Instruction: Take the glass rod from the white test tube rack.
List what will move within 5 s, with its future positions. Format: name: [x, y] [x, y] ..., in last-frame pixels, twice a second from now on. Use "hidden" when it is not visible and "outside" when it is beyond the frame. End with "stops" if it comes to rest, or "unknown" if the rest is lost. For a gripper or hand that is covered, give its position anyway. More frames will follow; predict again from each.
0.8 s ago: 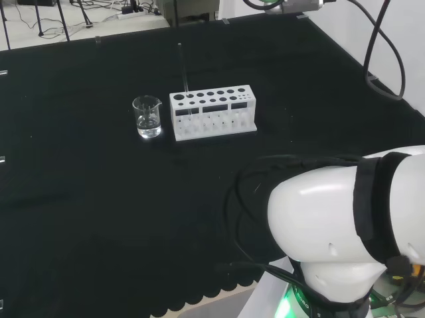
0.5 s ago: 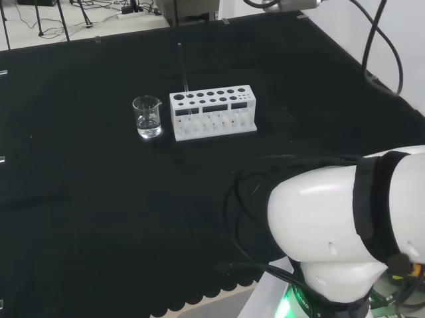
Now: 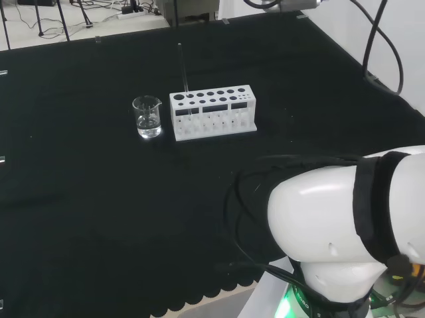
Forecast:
robot's hand: outside outside outside outside outside outside outside [153, 3] [161, 20] [167, 34] [170, 45]

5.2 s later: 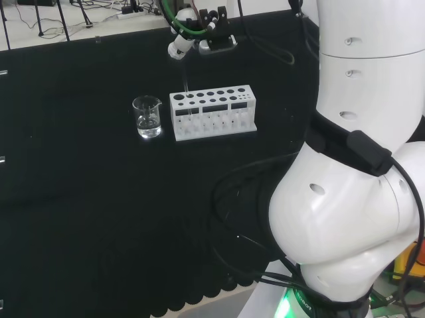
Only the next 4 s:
clear glass rod: [186, 86] [186, 86] [186, 86] [186, 86] [186, 86] [186, 86] [185, 81] [187, 68] [191, 58]
robot's hand: [170, 47] [170, 50] [182, 62] [183, 62] [176, 62] [181, 62] [181, 61] [184, 42] [193, 13]

